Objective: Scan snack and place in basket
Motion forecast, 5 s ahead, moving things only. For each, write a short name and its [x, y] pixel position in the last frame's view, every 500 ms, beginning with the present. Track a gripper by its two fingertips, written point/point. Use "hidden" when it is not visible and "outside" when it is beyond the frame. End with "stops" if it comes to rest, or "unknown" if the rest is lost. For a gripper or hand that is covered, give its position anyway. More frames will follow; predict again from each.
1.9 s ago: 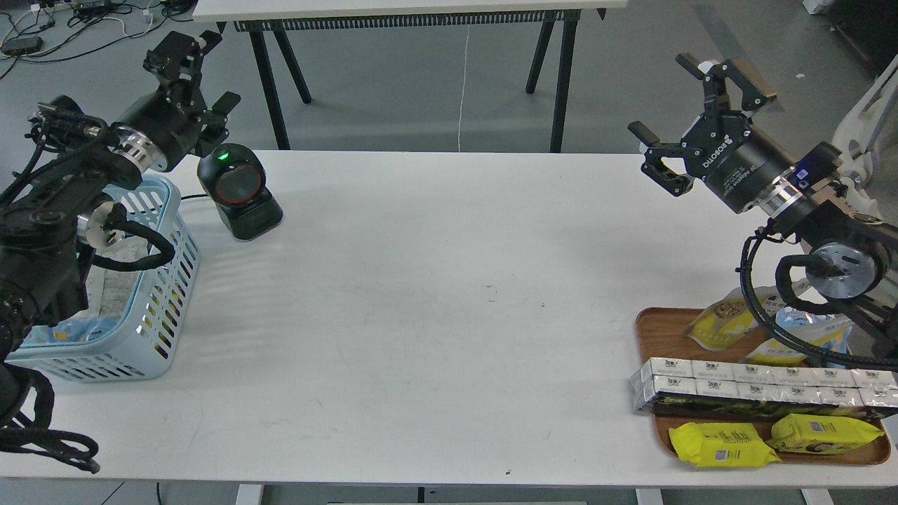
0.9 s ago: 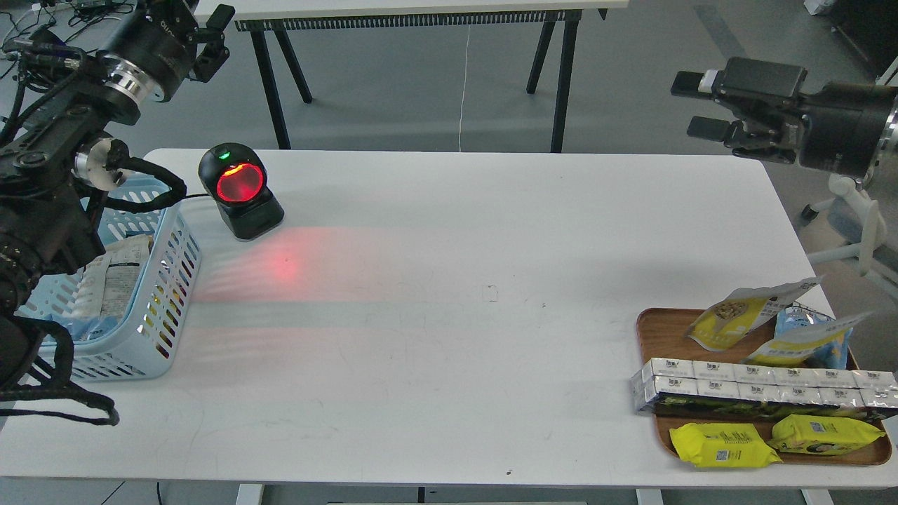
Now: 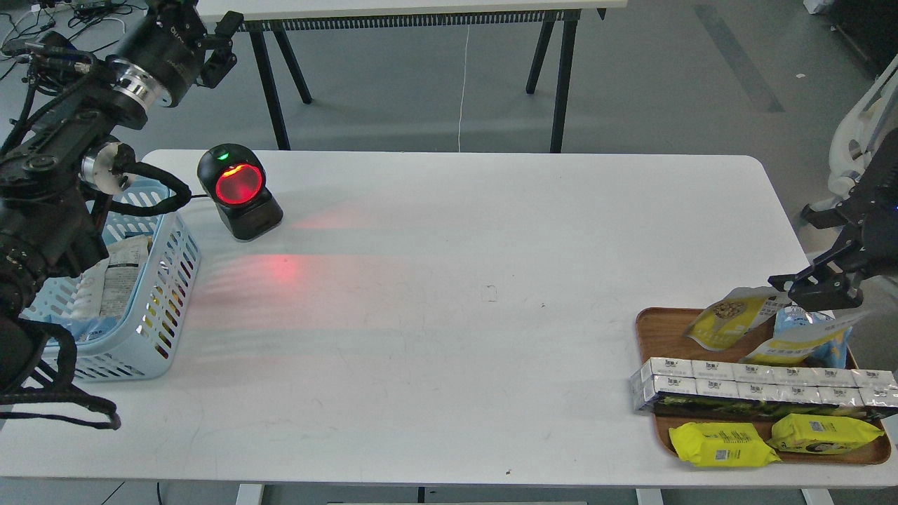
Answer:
yellow and white snack pouch: [742, 313] [745, 321] [747, 324] [747, 321] [745, 323] [741, 315] [649, 260] [532, 244] [444, 304] [439, 330] [438, 337]
robot's left gripper: outside/[243, 27] outside/[238, 36] outside/[238, 37] outside/[238, 36] outside/[238, 38] outside/[238, 50] outside/[238, 50] outside/[235, 50] outside/[234, 51] outside/[234, 52] outside/[232, 19]
robot's right gripper: [779, 283]/[815, 226] [748, 302]/[778, 249] [732, 303]/[760, 251] [741, 314]/[768, 264] [727, 319]/[739, 295] [722, 307]/[722, 307] [685, 260]/[685, 260] [509, 229]/[509, 229] [433, 296]/[433, 296] [417, 328]/[419, 294] [379, 243]/[409, 195]

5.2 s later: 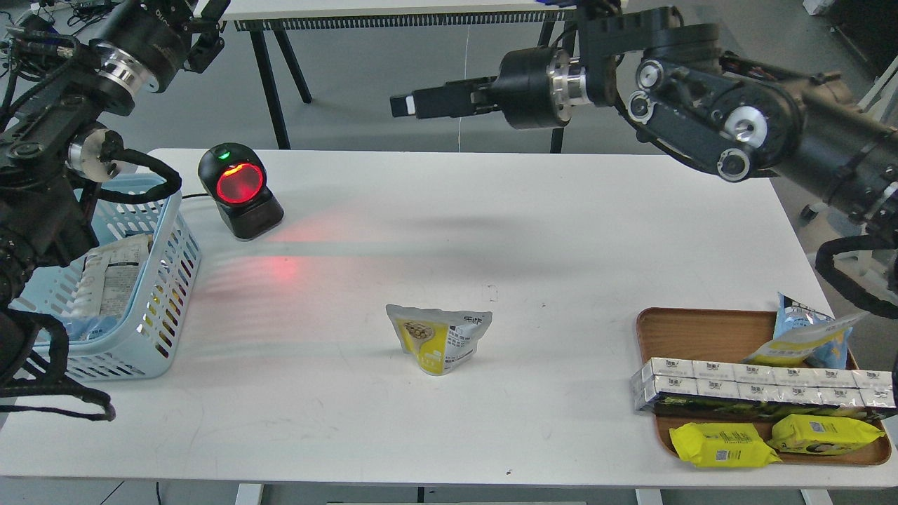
yellow and white snack pouch: [438, 337] [438, 337] [438, 337] [438, 337] [438, 337] [438, 337] [440, 338] [441, 338] [420, 297] [398, 256] [321, 197]
robot's left gripper: outside/[230, 10] outside/[227, 6] outside outside [445, 267]/[419, 210] [396, 335]/[384, 275] [411, 357]/[396, 306] [422, 351]/[416, 332] [417, 339]/[417, 339] [382, 266]/[382, 266] [296, 201]/[296, 201]
robot's right gripper: [390, 132]/[433, 117] outside outside outside/[752, 0] outside/[756, 19] outside/[755, 25] outside/[750, 45] outside/[749, 57] outside/[753, 57] outside/[754, 55] outside/[750, 49]

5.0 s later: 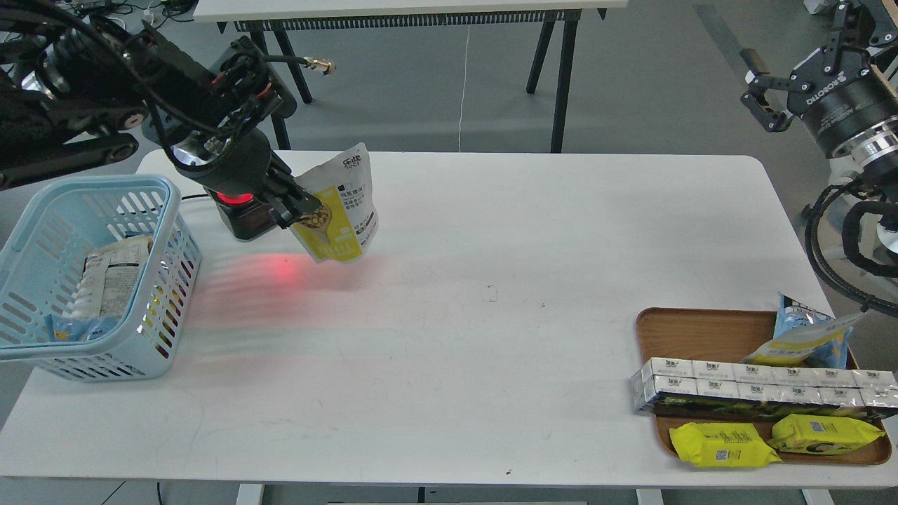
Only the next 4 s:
yellow and white snack pouch: [334, 205] [255, 128] [178, 86] [44, 168] [58, 242] [67, 262] [38, 285] stops
robot's left gripper: [305, 207]/[305, 207] [248, 171]/[248, 171] [134, 75]/[132, 73] [28, 138]/[25, 136] [26, 231]/[24, 230] [68, 250]/[45, 234] [142, 116]/[107, 107] outside/[282, 2] outside/[265, 8]
robot's right gripper: outside/[750, 50] outside/[749, 49] outside/[748, 54] outside/[747, 56] outside/[748, 57] outside/[745, 58] outside/[740, 59] outside/[705, 46] [733, 12]/[672, 75]

